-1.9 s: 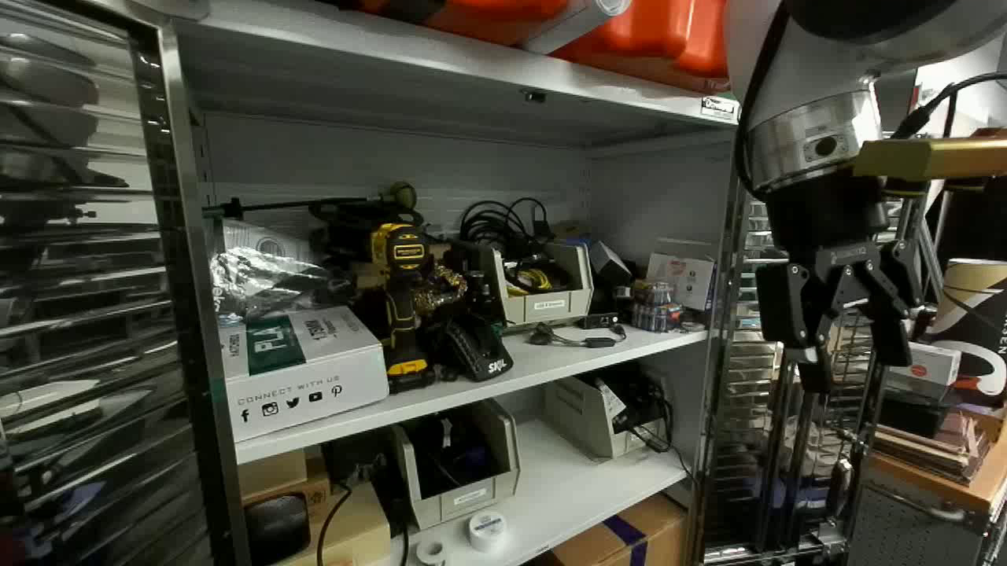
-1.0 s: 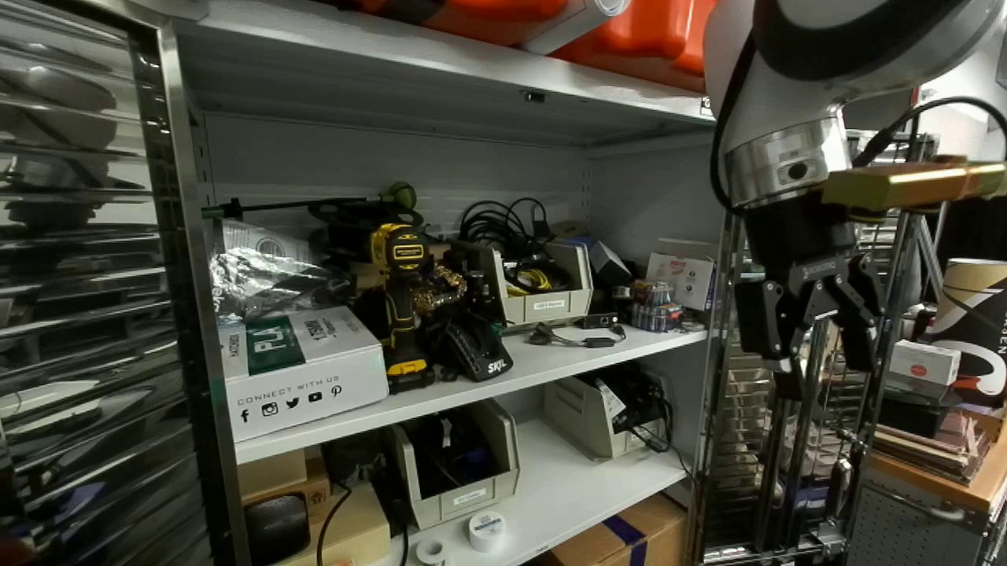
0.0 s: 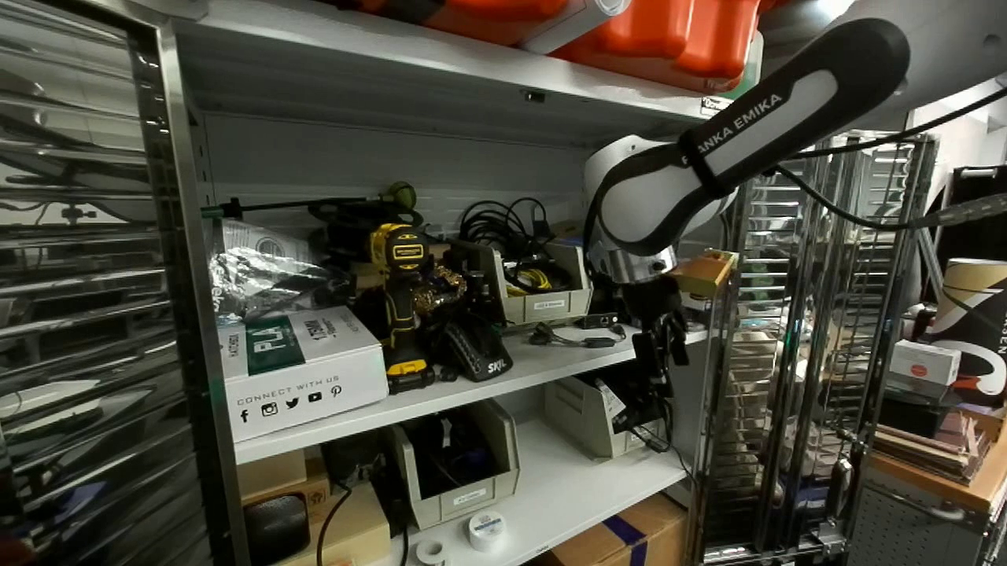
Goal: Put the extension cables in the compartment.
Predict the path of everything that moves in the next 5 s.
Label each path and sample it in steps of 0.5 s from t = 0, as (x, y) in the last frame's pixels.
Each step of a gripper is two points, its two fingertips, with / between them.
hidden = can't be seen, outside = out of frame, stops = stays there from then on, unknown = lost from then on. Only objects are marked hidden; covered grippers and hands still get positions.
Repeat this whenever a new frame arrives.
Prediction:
short black extension cable: (576, 336) (576, 336) (576, 336) (576, 336) (576, 336) (576, 336) (579, 336) (589, 336) (596, 338) (602, 345) (620, 370)
gripper: (682, 366)/(668, 396) (642, 344)/(640, 370) (621, 333)/(626, 353) (597, 331)/(605, 349) (593, 325)/(602, 342) (598, 334)/(609, 348) (599, 339)/(607, 349) (607, 340)/(611, 346) (614, 341)/(619, 346) (618, 349)/(625, 355) (634, 362)/(640, 371)

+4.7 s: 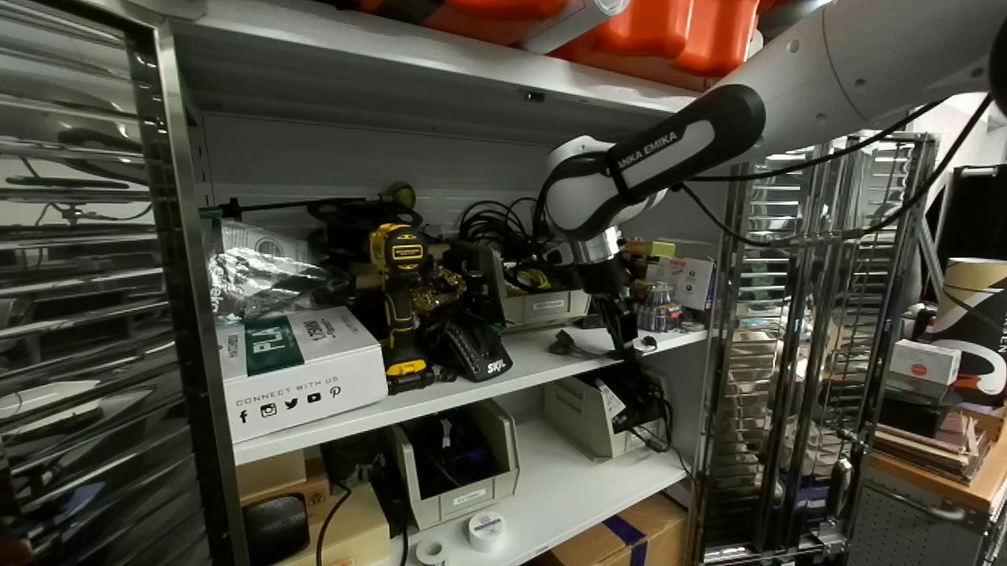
short black extension cable: (604, 347) (627, 381) (650, 415) (659, 431) (610, 378) (561, 324) (525, 283) (524, 276) (524, 272) hidden hidden
gripper: (623, 352)/(630, 359) (640, 374)/(644, 384) (665, 426)/(664, 436) (671, 426)/(662, 431) (609, 354)/(594, 348) (556, 303)/(542, 292) (544, 262)/(532, 249) (540, 241)/(532, 227) (543, 223)/(539, 209) (536, 227)/(534, 208) (545, 239)/(538, 198)

